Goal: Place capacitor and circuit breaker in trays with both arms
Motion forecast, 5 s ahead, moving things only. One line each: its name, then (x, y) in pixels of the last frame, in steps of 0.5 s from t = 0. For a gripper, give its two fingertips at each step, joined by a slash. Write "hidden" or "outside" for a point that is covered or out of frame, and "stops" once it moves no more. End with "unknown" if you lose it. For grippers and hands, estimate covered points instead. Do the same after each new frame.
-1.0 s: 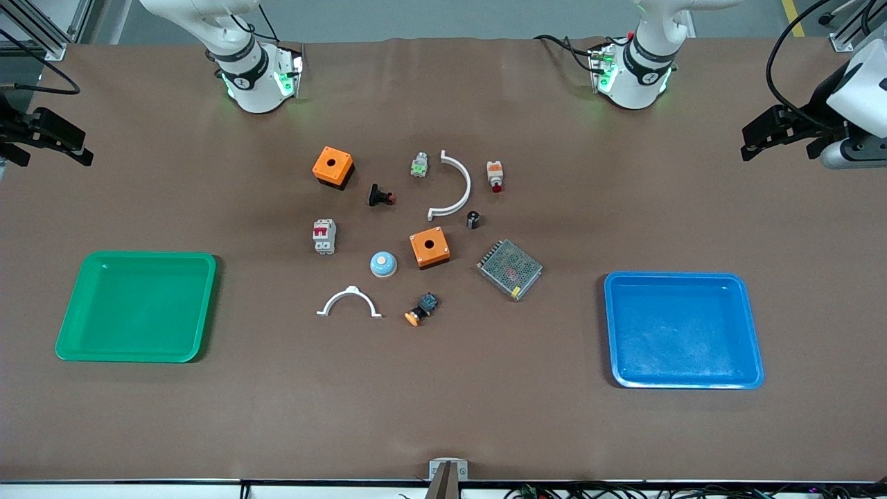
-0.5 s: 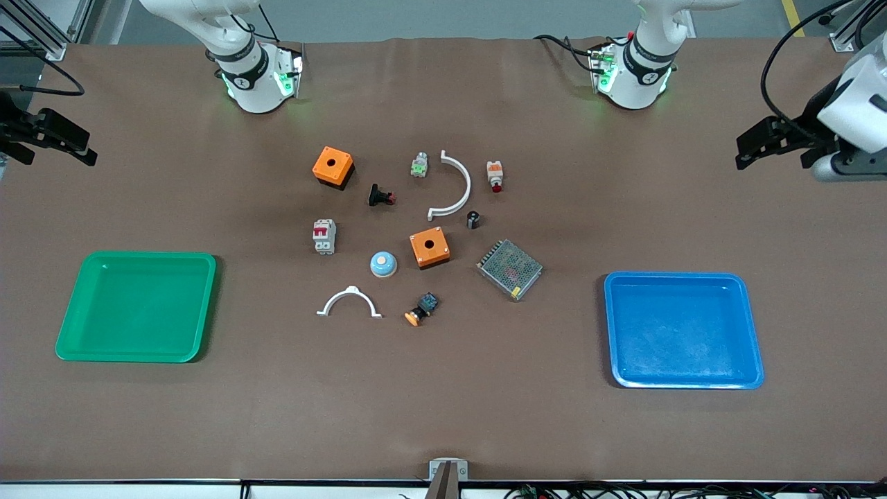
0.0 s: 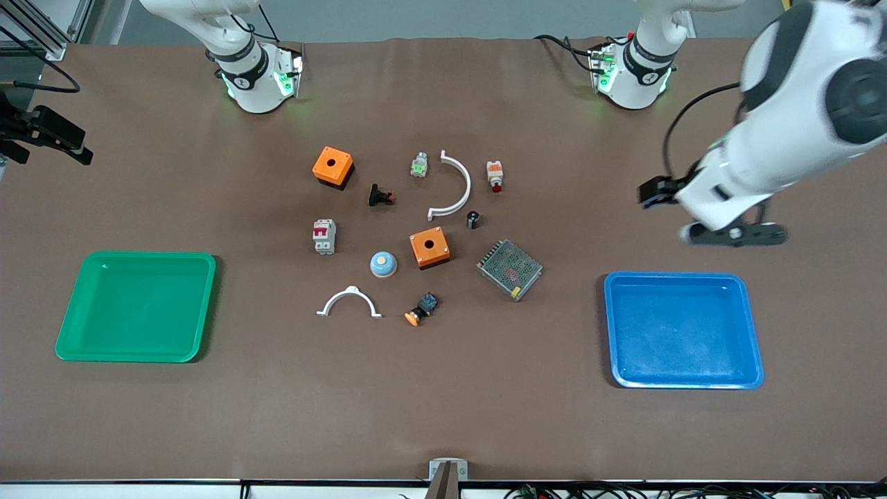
small black capacitor: (473, 219) (473, 219) (473, 219) hidden hidden hidden (470, 241) (518, 261) (631, 292) (695, 310) (689, 320)
white and red circuit breaker: (324, 237) (324, 237) (324, 237) (324, 237) (324, 237) (324, 237) (324, 237) (324, 237) (304, 253) (228, 288) (170, 304)
robot's left gripper: (649, 203)/(702, 204) (534, 221)/(578, 213) (484, 218)/(519, 205) (461, 224)/(487, 210) (461, 225)/(484, 213) (463, 224)/(481, 214) (467, 226)/(478, 220) (518, 269)/(530, 261) (634, 297)/(647, 290) (691, 310)/(703, 304) (686, 320)/(698, 314)
robot's right gripper: (30, 159)/(89, 160) (50, 192)/(104, 195) (105, 220)/(154, 222) (244, 236)/(284, 237) (302, 230)/(338, 228) (307, 233)/(342, 230) (307, 233)/(341, 230) (315, 233)/(335, 232) (306, 242)/(321, 241) (218, 285)/(234, 287) (149, 303)/(165, 305)

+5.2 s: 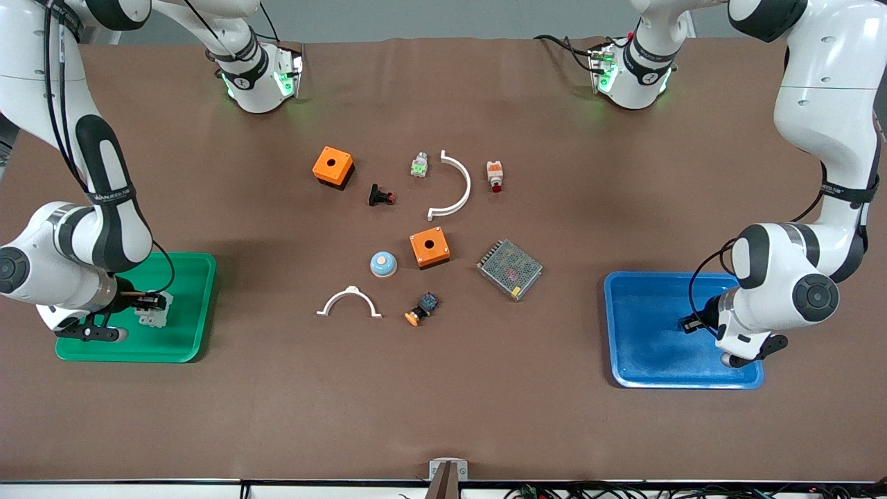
robot's left gripper: (683, 323)/(696, 317) (691, 340)/(724, 326) (732, 328)/(775, 316) (751, 288)/(802, 278) (758, 251)/(814, 241) (763, 219)/(822, 209) (748, 179)/(810, 173) (748, 170)/(808, 166) (738, 173)/(796, 171) stops
robot's right gripper: (147, 304)/(162, 306) (147, 305)/(162, 307) (130, 303)/(145, 304) (114, 307)/(143, 307) (120, 308)/(159, 308) (153, 284)/(196, 284) (92, 224)/(143, 224) (76, 223)/(129, 223) (65, 200)/(120, 201) (39, 190)/(94, 194) (4, 181)/(60, 186)

